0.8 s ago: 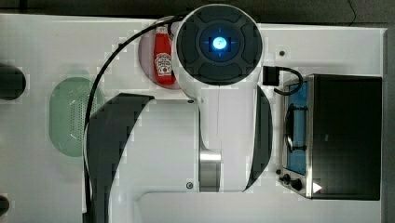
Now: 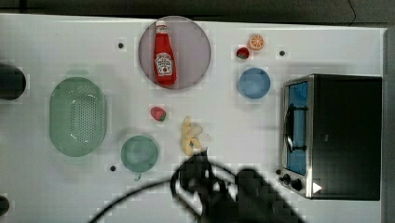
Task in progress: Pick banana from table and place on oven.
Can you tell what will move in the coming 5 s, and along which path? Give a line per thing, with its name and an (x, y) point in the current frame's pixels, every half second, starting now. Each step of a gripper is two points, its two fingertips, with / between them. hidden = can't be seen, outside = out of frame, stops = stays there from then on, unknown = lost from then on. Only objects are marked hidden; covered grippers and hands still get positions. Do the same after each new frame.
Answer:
peeled toy banana: (192, 136) (192, 136) hidden hidden hidden hidden hidden (202, 129) (238, 138) (304, 145) (344, 145)
gripper: (239, 199)/(202, 158) (218, 141)/(195, 115) (208, 151)/(188, 130) (201, 149)/(183, 131) (198, 149)/(182, 134) (194, 144)/(186, 138) (197, 140)/(189, 132) (207, 138)/(194, 125) (235, 162)/(222, 146) (315, 158)/(306, 146) (372, 161)/(361, 153)

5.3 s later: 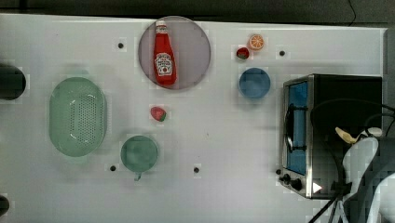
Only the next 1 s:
peeled toy banana: (359, 144) (346, 128) (336, 123)
gripper: (375, 157)/(362, 150) (385, 145)/(352, 131) (385, 154)/(350, 138)

